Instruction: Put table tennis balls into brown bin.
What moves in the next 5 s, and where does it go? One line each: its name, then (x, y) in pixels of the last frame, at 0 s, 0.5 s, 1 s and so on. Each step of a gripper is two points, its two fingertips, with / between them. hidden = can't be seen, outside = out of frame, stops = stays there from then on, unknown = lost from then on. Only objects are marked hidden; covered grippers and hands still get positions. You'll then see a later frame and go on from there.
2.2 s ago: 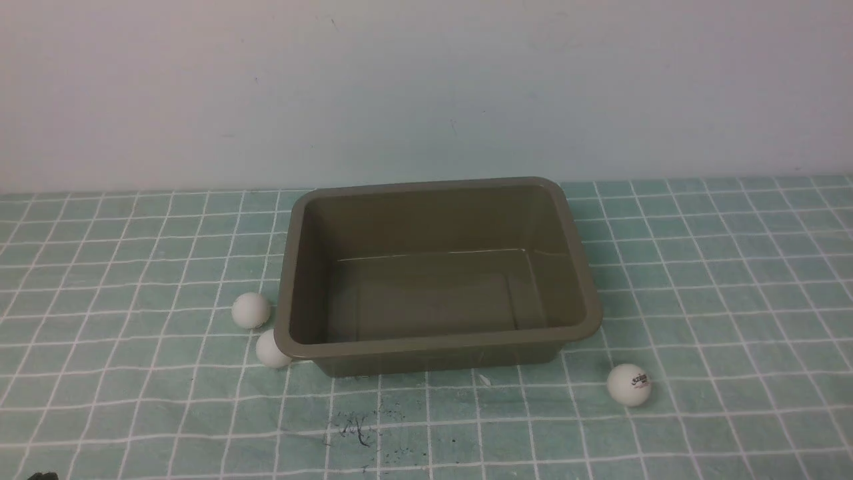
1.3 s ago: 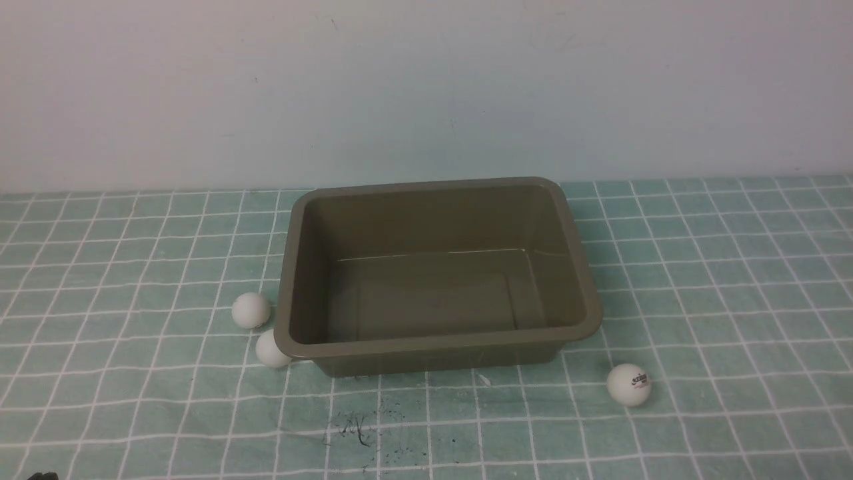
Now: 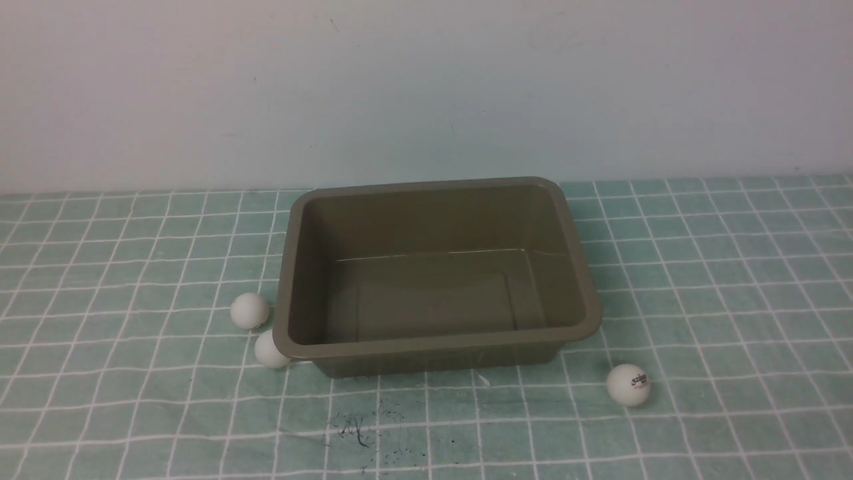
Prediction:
white table tennis ball: (629, 385) (629, 385) (629, 385) (630, 386) (632, 387) (614, 330) (553, 268) (520, 292) (519, 263) (518, 249) (517, 248)
white table tennis ball: (251, 311) (251, 311) (251, 311) (251, 311) (251, 311) (251, 311) (251, 311) (246, 288) (233, 232) (303, 259) (392, 313)
robot's left gripper: outside outside (131, 394)/(131, 394) (162, 409)/(162, 409) (164, 406)/(164, 406) (166, 388)/(166, 388) (208, 287)/(219, 288) (223, 297)/(270, 297) (203, 278)/(234, 281) (331, 224)/(360, 232) (185, 193)/(202, 196)
robot's right gripper: outside outside outside (760, 324)/(770, 324) (604, 377)/(657, 365) (617, 342)/(654, 337) (522, 245)/(561, 239) (514, 235)/(570, 226) (599, 149)/(649, 137) (782, 209)/(789, 207) (791, 250)/(791, 250)

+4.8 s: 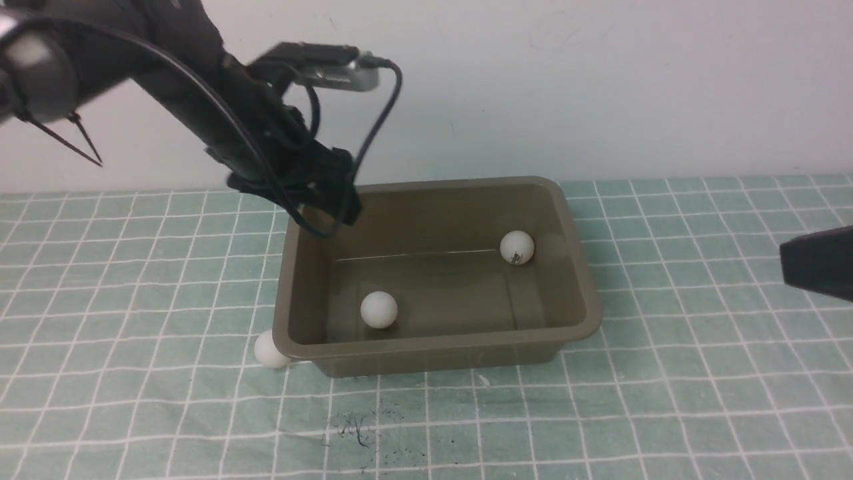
white table tennis ball: (517, 248) (517, 248) (520, 245) (530, 241) (530, 241) (503, 246) (462, 254) (424, 261) (409, 262) (394, 263) (384, 264)
white table tennis ball: (378, 309) (413, 317) (452, 321) (480, 315) (475, 312) (460, 315) stops
white table tennis ball: (275, 348) (275, 348) (275, 348) (267, 347) (327, 277) (385, 293) (413, 321) (422, 320) stops
brown plastic bin: (437, 275) (437, 275) (448, 275) (462, 273) (462, 273) (441, 276) (426, 277) stops
robot's left gripper: (302, 203)/(349, 216) (138, 313)/(138, 313) (237, 333)/(279, 339) (257, 354)/(286, 358) (290, 243)/(323, 248) (335, 295)/(378, 297) (289, 136)/(291, 137) (77, 163)/(77, 163) outside outside outside
robot's right gripper: (793, 260)/(794, 260) (791, 244)/(791, 244) (787, 234)/(787, 234) (786, 234)/(786, 234) (788, 227)/(788, 227) (786, 224)/(786, 224) outside outside outside outside outside

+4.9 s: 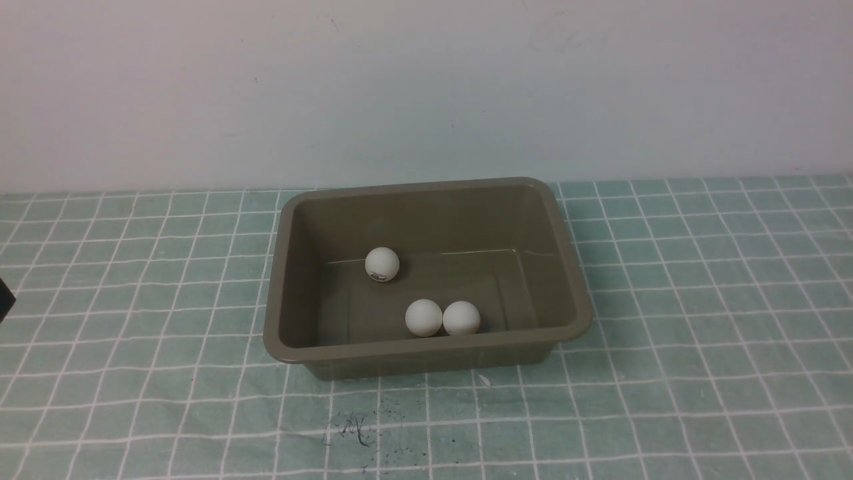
white table tennis ball: (382, 264) (388, 264) (400, 264) stops

